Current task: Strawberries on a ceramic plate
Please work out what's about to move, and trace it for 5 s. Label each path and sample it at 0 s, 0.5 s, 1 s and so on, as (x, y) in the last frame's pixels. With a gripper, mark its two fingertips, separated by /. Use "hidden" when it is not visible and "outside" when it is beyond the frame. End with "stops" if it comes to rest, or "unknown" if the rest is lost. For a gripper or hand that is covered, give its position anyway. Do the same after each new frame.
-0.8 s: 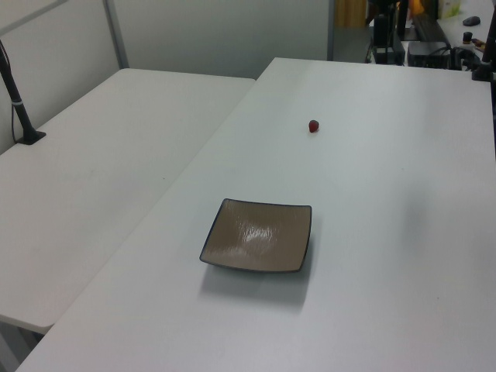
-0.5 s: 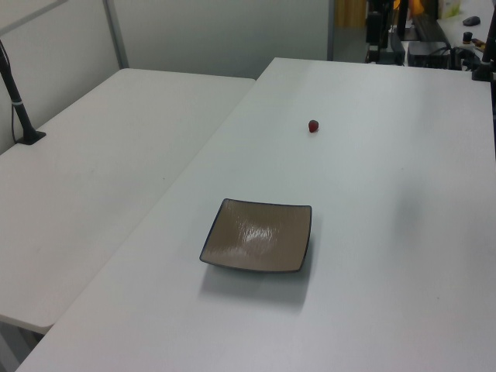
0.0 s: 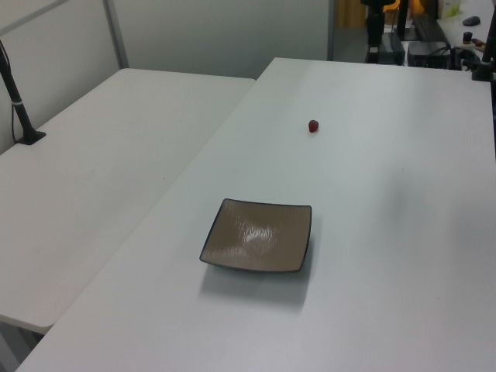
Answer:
red strawberry: (313, 126) (313, 126) (313, 126) (313, 126) (313, 126) (313, 126) (312, 123) (325, 91) (352, 63) (350, 84) (316, 129)
black robot gripper: (372, 62)/(372, 50) (356, 73)/(355, 60) (342, 87)/(341, 73) (327, 108)/(329, 91) (317, 125)/(319, 107) (313, 130)/(314, 117) (310, 126)/(312, 119) (324, 94)/(324, 87) (351, 66)/(350, 59) (349, 87)/(347, 79) (313, 132)/(314, 124)

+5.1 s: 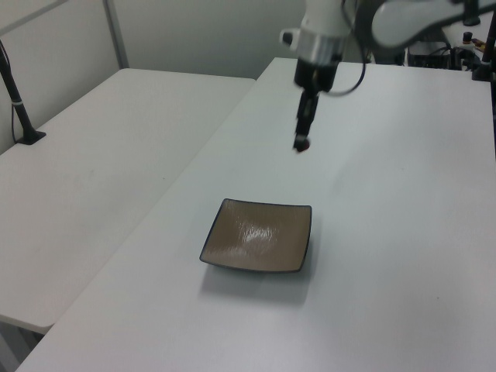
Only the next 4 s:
red strawberry: (302, 144) (272, 196) (261, 228) (259, 248) stops
black robot gripper: (299, 148)/(301, 139) (268, 201)/(270, 191) (257, 232)/(260, 222) (252, 232)/(259, 213) (282, 181)/(285, 164) (331, 117)/(329, 102) (370, 71)/(367, 58) (379, 58)/(377, 46) (377, 59)/(375, 46)

